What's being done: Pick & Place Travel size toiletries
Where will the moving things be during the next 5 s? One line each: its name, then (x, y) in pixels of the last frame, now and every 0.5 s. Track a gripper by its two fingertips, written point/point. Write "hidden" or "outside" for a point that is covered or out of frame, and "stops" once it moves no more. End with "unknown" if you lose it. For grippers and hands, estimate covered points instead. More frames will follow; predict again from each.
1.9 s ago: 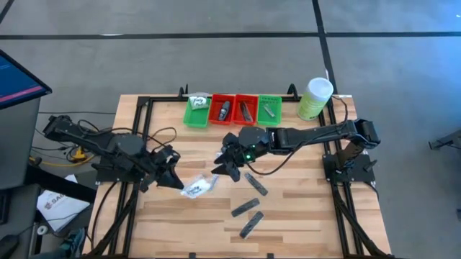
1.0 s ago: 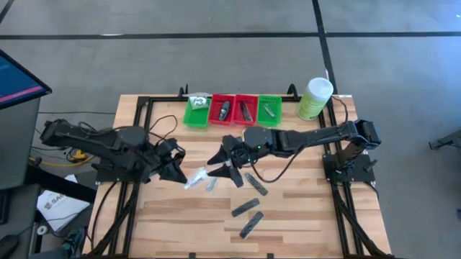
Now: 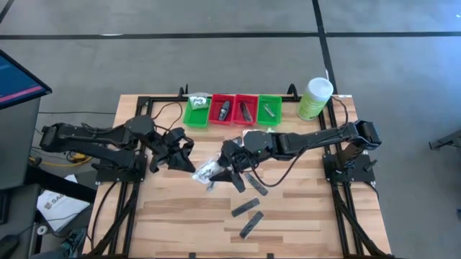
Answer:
white labelled plastic packet: (207, 170) (207, 170) (210, 175) (214, 175) (217, 176) (218, 175) (218, 173) (218, 172) (217, 172) (209, 173) (204, 171)
robot's left gripper: (195, 171)/(195, 171) (195, 168)/(195, 168) (199, 160)/(194, 164) (204, 163)/(201, 167) (209, 168)/(206, 173) (210, 166)/(208, 171) (212, 162)/(210, 167) (211, 164)/(211, 164) (210, 166)/(210, 166) (203, 173)/(203, 173) (199, 169)/(199, 169)
robot's right gripper: (209, 179)/(208, 172) (209, 177)/(209, 174) (213, 180)/(213, 178) (216, 181)/(216, 180) (219, 183)/(220, 181) (219, 179)/(220, 178) (219, 177)/(220, 176) (219, 177)/(220, 175) (218, 178)/(220, 173) (219, 177)/(221, 171) (221, 174)/(223, 170)

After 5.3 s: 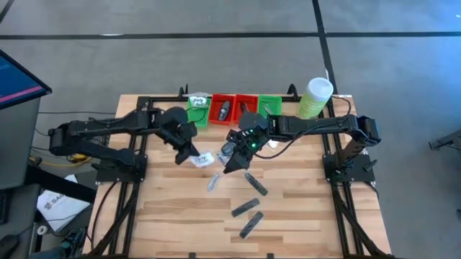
white labelled plastic packet: (202, 160) (210, 125) (203, 112) (197, 101) stops
robot's left gripper: (199, 155)/(199, 155) (207, 124)/(207, 124) (200, 99)/(200, 99) (193, 101)/(193, 101) (194, 105)/(194, 105) (197, 98)/(197, 98) (198, 99)/(198, 100) (192, 89)/(193, 95) (190, 79)/(193, 88) (194, 74)/(199, 82) (202, 81)/(208, 88)
robot's right gripper: (224, 172)/(225, 168) (230, 158)/(229, 153) (238, 129)/(237, 122) (237, 127)/(238, 119) (236, 127)/(237, 119) (235, 125)/(237, 117) (236, 125)/(237, 117) (236, 126)/(238, 118) (236, 126)/(238, 118) (237, 126)/(238, 119) (241, 131)/(242, 123)

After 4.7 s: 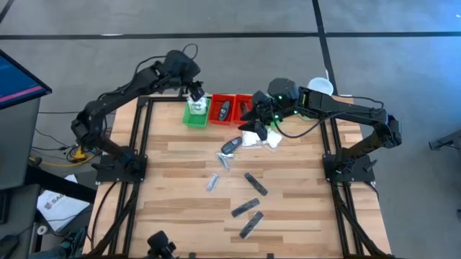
robot's left gripper: (197, 75)/(203, 83) (207, 88)/(212, 95) (210, 130)/(212, 136) (201, 165)/(203, 170) (196, 175)/(197, 179) stops
robot's right gripper: (238, 128)/(240, 120) (241, 131)/(242, 123) (230, 152)/(233, 147) (227, 172)/(230, 167) (223, 167)/(226, 164) (224, 165)/(227, 162) (217, 166)/(220, 163) (221, 164)/(225, 159) (222, 165)/(226, 160) (225, 168)/(228, 164) (225, 172)/(225, 172)

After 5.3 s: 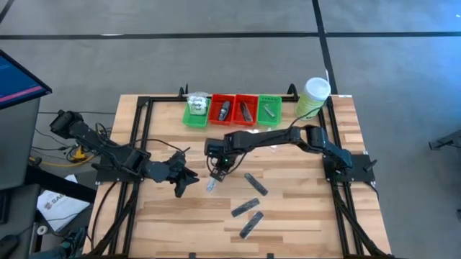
wrapped silver nail clipper: hidden hidden (216, 125) (215, 112) (215, 124) (204, 133) (197, 142) (197, 141) (198, 139) (199, 137) (200, 135)
robot's left gripper: (198, 176)/(199, 180) (198, 176)/(199, 180) (198, 175)/(200, 179) (204, 169)/(205, 173) (202, 154)/(201, 154) (194, 153)/(191, 149) (193, 148)/(190, 144) (193, 146)/(189, 143) (201, 144)/(197, 140) (200, 137)/(196, 134) (199, 141)/(195, 137)
robot's right gripper: (221, 168)/(221, 168) (212, 150)/(213, 150) (214, 124)/(214, 123) (216, 112)/(216, 112) (215, 125)/(214, 124) (203, 136)/(203, 135) (198, 138)/(198, 137) (197, 138)/(197, 138) (200, 136)/(199, 135) stops

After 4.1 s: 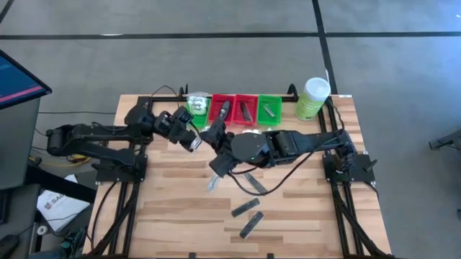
wrapped silver nail clipper: (199, 139) (199, 137) (200, 135) (200, 133) (201, 133) (201, 133) (201, 132) (201, 120) (202, 110) (203, 112) (206, 122)
robot's left gripper: (201, 141)/(197, 137) (200, 138)/(196, 134) (198, 143)/(193, 139) (201, 146)/(196, 143) (204, 140)/(200, 136) (202, 142)/(199, 140) (201, 142)/(200, 141) (202, 138)/(200, 137) (203, 122)/(201, 121) (206, 121)/(204, 120) (207, 132)/(205, 132)
robot's right gripper: (200, 135)/(199, 135) (201, 136)/(200, 135) (201, 132)/(200, 131) (201, 131)/(201, 130) (202, 131)/(201, 130) (202, 131)/(201, 130) (203, 130)/(202, 128) (205, 126)/(206, 114) (236, 96)/(244, 91) (212, 116)/(216, 114) (222, 118)/(225, 119)

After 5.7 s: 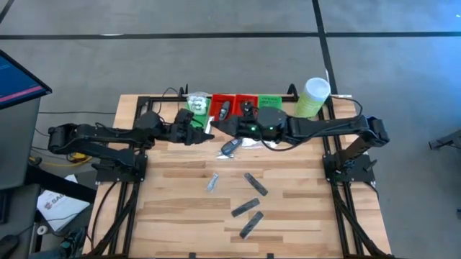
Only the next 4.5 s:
wrapped silver nail clipper: (209, 127) (210, 128) (210, 128) (210, 128) (210, 127) (213, 117) (247, 103) (267, 106) (270, 112) (270, 113)
robot's left gripper: (214, 137)/(213, 136) (215, 137)/(214, 136) (215, 137)/(214, 136) (215, 137)/(214, 136) (215, 137)/(214, 136) (216, 145)/(210, 145) (216, 162)/(205, 163) (219, 161)/(211, 162) (220, 149)/(216, 150) (220, 147)/(216, 148)
robot's right gripper: (210, 123)/(214, 125) (211, 121)/(215, 123) (210, 118)/(214, 120) (206, 122)/(210, 124) (207, 126)/(207, 126) (211, 117)/(211, 117) (255, 97)/(255, 97) (265, 102)/(266, 102) (268, 111)/(268, 111) (266, 113)/(267, 112)

